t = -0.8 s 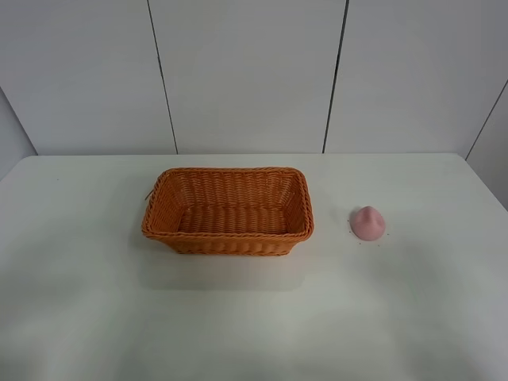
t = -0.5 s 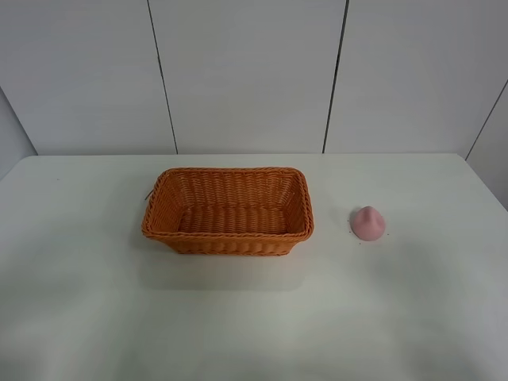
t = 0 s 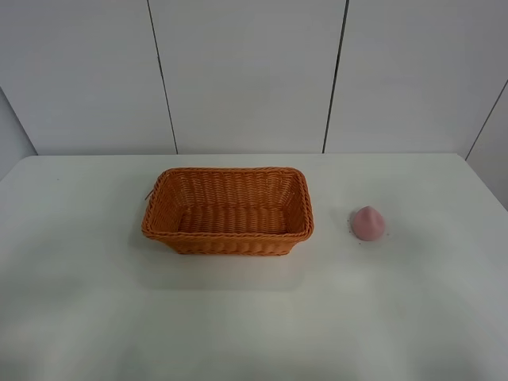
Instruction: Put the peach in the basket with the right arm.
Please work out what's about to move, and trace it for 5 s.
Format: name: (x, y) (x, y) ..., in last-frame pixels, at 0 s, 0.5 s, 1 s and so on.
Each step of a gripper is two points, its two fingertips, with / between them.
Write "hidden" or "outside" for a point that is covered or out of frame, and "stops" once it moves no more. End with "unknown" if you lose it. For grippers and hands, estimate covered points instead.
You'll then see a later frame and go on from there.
pink peach: (368, 224) (368, 224) (368, 224) (368, 224) (368, 224) (368, 224) (370, 223) (380, 187) (387, 132) (319, 139) (243, 157)
black robot gripper: outside outside (376, 192)/(429, 190) (366, 207)/(416, 205) (355, 223)/(402, 220) (348, 229)/(393, 227) (358, 226)/(385, 222) (375, 191)/(386, 184) (382, 136)/(393, 129) (315, 144)/(326, 135) (239, 160)/(249, 151)

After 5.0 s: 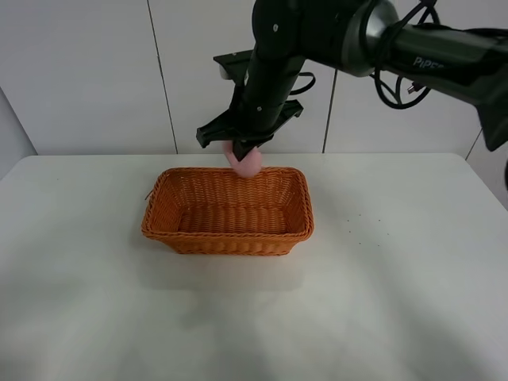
pink peach: (243, 157) (230, 199) (226, 220) stops
black robot gripper: (239, 160)/(249, 151) (226, 203)/(236, 194) (206, 213)/(247, 194) (205, 169)/(252, 152) (248, 134)/(294, 123) (321, 120)/(366, 116) (362, 115)/(410, 114) (396, 118)/(454, 117) outside outside outside

